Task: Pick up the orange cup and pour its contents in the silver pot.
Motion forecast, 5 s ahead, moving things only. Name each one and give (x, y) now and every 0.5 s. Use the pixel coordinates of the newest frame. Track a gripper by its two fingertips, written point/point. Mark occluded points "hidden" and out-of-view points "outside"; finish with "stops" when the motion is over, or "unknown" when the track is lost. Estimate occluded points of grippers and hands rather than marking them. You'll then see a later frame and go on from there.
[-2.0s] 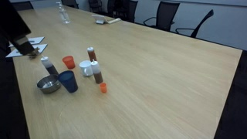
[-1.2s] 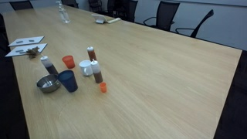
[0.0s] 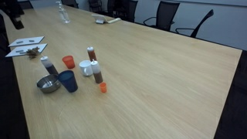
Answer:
gripper: (22, 28)/outside (49, 43)/(31, 38) (51, 44)/(34, 39) (54, 47)/(38, 41) (66, 52)/(54, 44) (68, 52)/(60, 43) (67, 53)/(60, 43) (69, 58)/(67, 48) (69, 59)/(69, 48) (70, 60)/(72, 49) (69, 61)/(76, 52)

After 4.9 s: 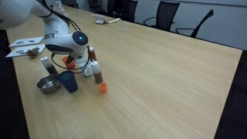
dark blue cup: (68, 81) (68, 81) (66, 82) (65, 83) (65, 83) (65, 83) (65, 84) (64, 86) stops
gripper: (70, 62)/(76, 52) (65, 60)/(74, 52) (62, 60)/(72, 53) (63, 61)/(73, 55) (62, 62)/(72, 55) (64, 59)/(74, 52) (60, 60)/(69, 53) (64, 65)/(73, 57) (63, 66)/(72, 59) (65, 66)/(73, 58) (66, 65)/(73, 58)

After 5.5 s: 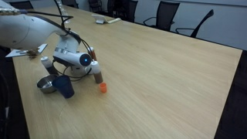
large orange cup: hidden hidden hidden (57, 50) (55, 58) (52, 65) (57, 69) (61, 69) (58, 69) (57, 70) (57, 72)
gripper: (67, 63)/(73, 57) (61, 60)/(67, 54) (61, 56)/(66, 49) (54, 53)/(60, 46) (51, 61)/(57, 52) (49, 73)/(52, 63) (58, 74)/(57, 66) (64, 73)/(62, 67) (59, 73)/(57, 66) (57, 74)/(57, 67) (56, 75)/(56, 69)

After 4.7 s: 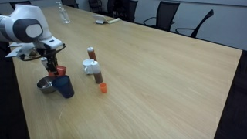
large orange cup: (57, 71) (56, 72) (59, 74) (59, 74) (58, 73) (57, 72) (56, 71) (54, 72) (53, 72) (52, 73) (51, 72)
gripper: (58, 74)/(57, 68) (55, 76)/(57, 69) (60, 78)/(62, 72) (58, 80)/(62, 74) (57, 75)/(61, 69) (56, 74)/(59, 69) (55, 74)/(58, 69) (53, 75)/(57, 69) (51, 76)/(55, 71) (50, 76)/(56, 70) (49, 75)/(55, 69)

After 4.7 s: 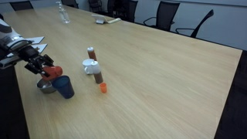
large orange cup: (52, 73) (50, 72) (50, 71) (51, 70) (53, 72) (57, 72) (58, 71) (58, 69) (59, 64) (64, 60) (66, 52)
gripper: (50, 75)/(56, 70) (48, 74)/(54, 69) (48, 73)/(55, 68) (49, 72)/(56, 67) (50, 75)/(56, 69) (56, 76)/(61, 69) (56, 77)/(61, 69) (54, 74)/(59, 66) (56, 70)/(60, 60) (61, 63)/(67, 54) (62, 57)/(69, 49)

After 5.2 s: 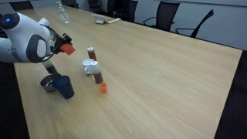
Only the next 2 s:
large orange cup: (67, 49) (71, 52) (75, 56) (75, 62) (75, 64)
gripper: (63, 51)/(70, 44) (67, 54)/(74, 48) (72, 56)/(79, 51) (70, 63)/(77, 58) (69, 65)/(78, 59)

